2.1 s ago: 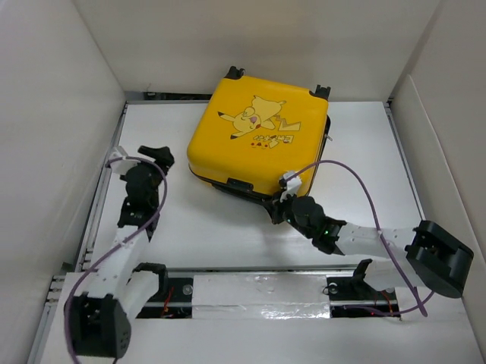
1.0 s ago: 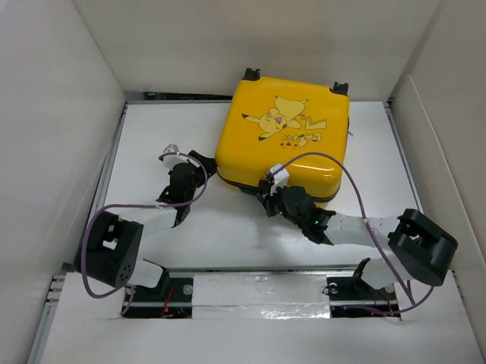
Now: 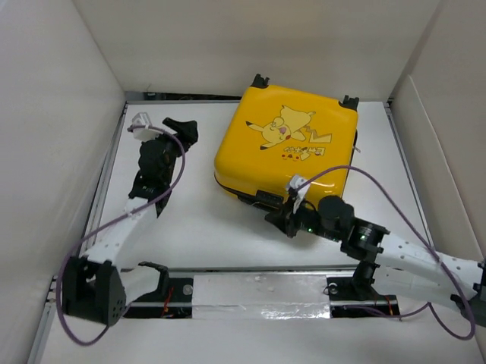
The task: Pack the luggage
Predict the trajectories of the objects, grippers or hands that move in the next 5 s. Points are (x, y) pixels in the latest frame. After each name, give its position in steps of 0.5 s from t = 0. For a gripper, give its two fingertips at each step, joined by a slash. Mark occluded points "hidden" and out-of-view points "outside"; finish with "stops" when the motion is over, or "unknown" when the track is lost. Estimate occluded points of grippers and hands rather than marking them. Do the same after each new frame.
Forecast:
yellow Pikachu suitcase: (287, 150) (287, 150) (283, 148) (274, 141) (274, 145) (270, 150) stops
robot's left gripper: (180, 133)/(193, 123) (204, 144)/(217, 136) (204, 151)/(214, 144) (200, 175)/(212, 167) (227, 201)/(244, 200) (170, 127)/(184, 113) (185, 113)/(196, 97) (200, 112)/(205, 100) (199, 110)/(202, 99) (199, 100)/(202, 88) (202, 101)/(206, 89)
robot's right gripper: (265, 214)/(266, 213) (380, 155)/(380, 155) (337, 163)/(338, 163) (314, 132)/(317, 131) (320, 122)/(329, 120) (320, 106)/(339, 107) (311, 135)/(326, 131) (289, 173)/(305, 159) (288, 186)/(305, 170) stops

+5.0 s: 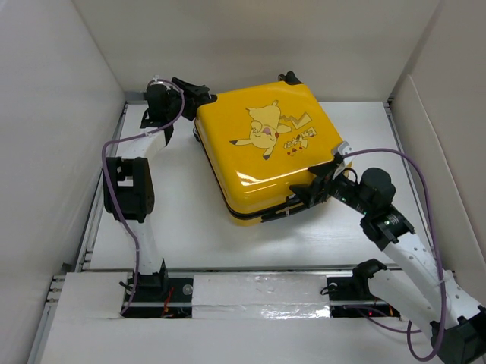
yellow Pikachu suitcase: (271, 149) (273, 149) (273, 149) (272, 149) (271, 147) (275, 144) (282, 143) (292, 141) stops
robot's left gripper: (202, 102)/(206, 89) (197, 108)/(204, 90) (165, 95)/(168, 90) (202, 182)/(202, 182) (219, 182)/(219, 182) (221, 181)/(221, 181) (246, 187)/(246, 187) (231, 194)/(248, 190) (194, 116)/(206, 101) (208, 112)/(219, 96) (220, 103)/(225, 93)
robot's right gripper: (289, 186)/(307, 169) (296, 192)/(304, 185) (284, 218)/(290, 213) (283, 209)/(293, 204) (280, 204)/(285, 202) (280, 201)/(281, 201) (263, 222)/(263, 222) (259, 212)/(259, 212) stops

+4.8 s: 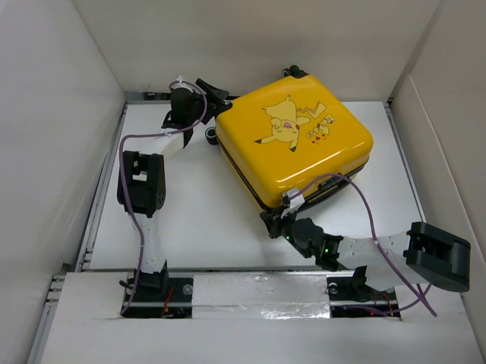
yellow Pikachu suitcase: (292, 141) (289, 142) (277, 145) (281, 138) (284, 136) stops
robot's left gripper: (217, 108)/(227, 93) (220, 103)/(224, 95) (190, 135)/(191, 128) (235, 168)/(235, 168) (199, 151)/(213, 140) (198, 149)/(212, 135) (205, 140)/(217, 127) (208, 134)/(216, 125) (209, 133)/(217, 125) (210, 133)/(218, 125) (212, 131)/(220, 124)
robot's right gripper: (260, 214)/(260, 214) (263, 215)/(263, 215) (279, 216)/(279, 216) (304, 194)/(304, 194) (323, 188)/(323, 188) (315, 192)/(318, 191) (315, 201)/(320, 200) (312, 201)/(325, 199) (313, 200)/(323, 198) (320, 197)/(323, 197) (282, 210)/(283, 209)

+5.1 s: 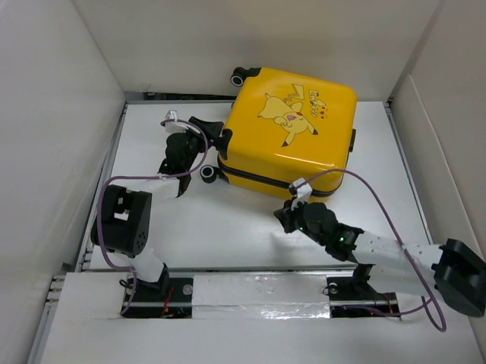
yellow Pikachu suitcase: (286, 135) (299, 138) (303, 140) (303, 138) (303, 137) (303, 137) (304, 139) (303, 142) (304, 148) (305, 151) (306, 155)
robot's left gripper: (213, 132)/(221, 124) (233, 144)/(241, 139) (232, 148)/(240, 143) (232, 142)/(240, 137) (233, 142)/(241, 137) (234, 143)/(242, 138) (237, 144)/(244, 139) (237, 161)/(244, 155) (207, 107)/(220, 95) (215, 104)/(229, 100) (224, 112)/(231, 114)
robot's right gripper: (275, 210)/(275, 210) (261, 202)/(261, 202) (326, 201)/(330, 201) (332, 196)/(340, 197) (327, 193)/(334, 193) (334, 192)/(334, 192) (265, 194)/(265, 194) (238, 191)/(238, 191) (250, 208)/(250, 208) (262, 221)/(262, 221) (269, 222)/(269, 222)

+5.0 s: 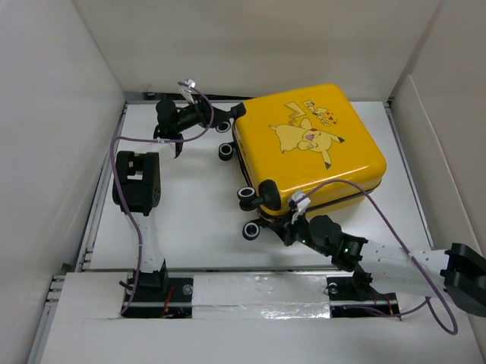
yellow Pikachu suitcase: (306, 155) (301, 152) (277, 137) (274, 133) (284, 135) (291, 136) (294, 139) (293, 141) stops
robot's left gripper: (224, 112)/(231, 114) (232, 122)/(234, 123) (210, 136)/(213, 134) (216, 156)/(220, 153) (226, 152)/(231, 149) (244, 163)/(249, 161) (244, 170)/(251, 168) (217, 180)/(227, 181) (219, 205)/(219, 205) (230, 207)/(234, 207) (235, 198)/(240, 199)
robot's right gripper: (269, 222)/(269, 222) (282, 225)/(282, 225) (294, 207)/(294, 207) (302, 195)/(302, 195) (283, 188)/(283, 188) (236, 183)/(236, 183) (233, 188)/(233, 188) (231, 215)/(240, 202) (247, 204)/(251, 201) (278, 189)/(287, 183) (293, 195)/(300, 191)

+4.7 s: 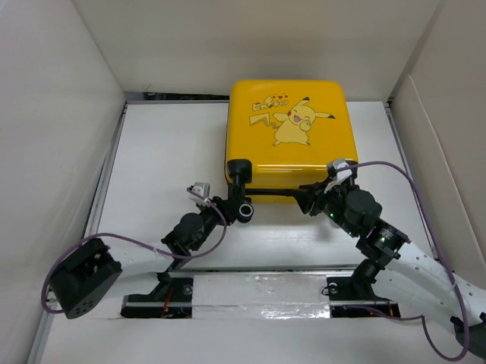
robot's left gripper: (233, 199)/(237, 200) (234, 198)/(239, 198) (233, 198)/(239, 199) (234, 196)/(240, 197) (229, 195)/(236, 197) (232, 196)/(240, 198) (228, 194)/(236, 195) (232, 192)/(235, 193) (223, 187)/(229, 188) (234, 191)/(239, 192) (236, 182)/(237, 182)
robot's right gripper: (290, 190)/(298, 186) (294, 196)/(301, 192) (293, 201)/(299, 197) (304, 200)/(315, 194) (331, 184)/(360, 188) (339, 182)/(355, 184) (327, 187)/(342, 187) (325, 190)/(340, 190) stops

